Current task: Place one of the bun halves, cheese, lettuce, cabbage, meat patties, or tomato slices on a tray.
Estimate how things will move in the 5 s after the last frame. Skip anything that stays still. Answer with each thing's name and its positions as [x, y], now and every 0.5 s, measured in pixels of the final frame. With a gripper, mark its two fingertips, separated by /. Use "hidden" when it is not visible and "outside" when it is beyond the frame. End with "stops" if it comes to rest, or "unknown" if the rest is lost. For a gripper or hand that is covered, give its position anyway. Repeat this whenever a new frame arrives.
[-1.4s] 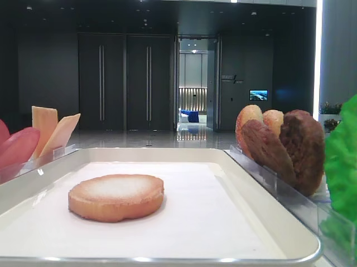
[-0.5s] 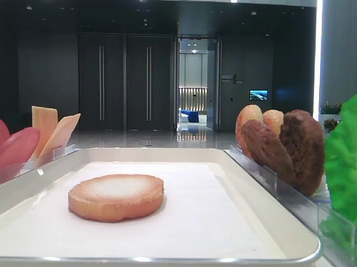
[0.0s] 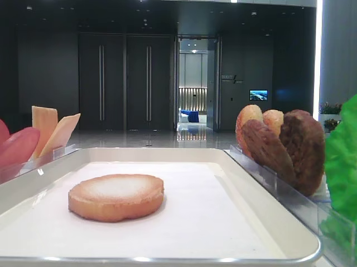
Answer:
green lettuce leaf: [350, 155] [350, 155] [350, 155] [350, 155] [350, 155] [350, 153] [304, 53] [301, 36] [279, 52] [161, 19] [112, 50]
robot's right gripper: outside outside outside outside outside outside [324, 1]/[327, 2] outside [288, 27]/[291, 27] outside [132, 17]/[134, 18]

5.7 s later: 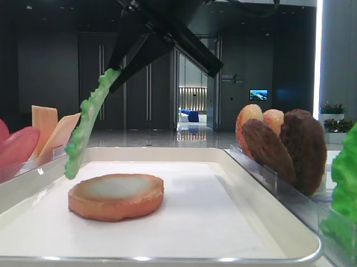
green lettuce leaf: [89, 122] [83, 127] [76, 131] [71, 135] [74, 145] [88, 160] [100, 160] [107, 172] [113, 184] stops
robot's right gripper: [98, 97]/[101, 98] [85, 105]/[87, 107] [86, 107]/[88, 108] [84, 108]/[86, 109] [81, 113]/[83, 114] [107, 133]/[110, 134] [118, 135]/[120, 136] [123, 133]/[158, 146] [201, 7]/[236, 17] [310, 23]/[343, 23] outside

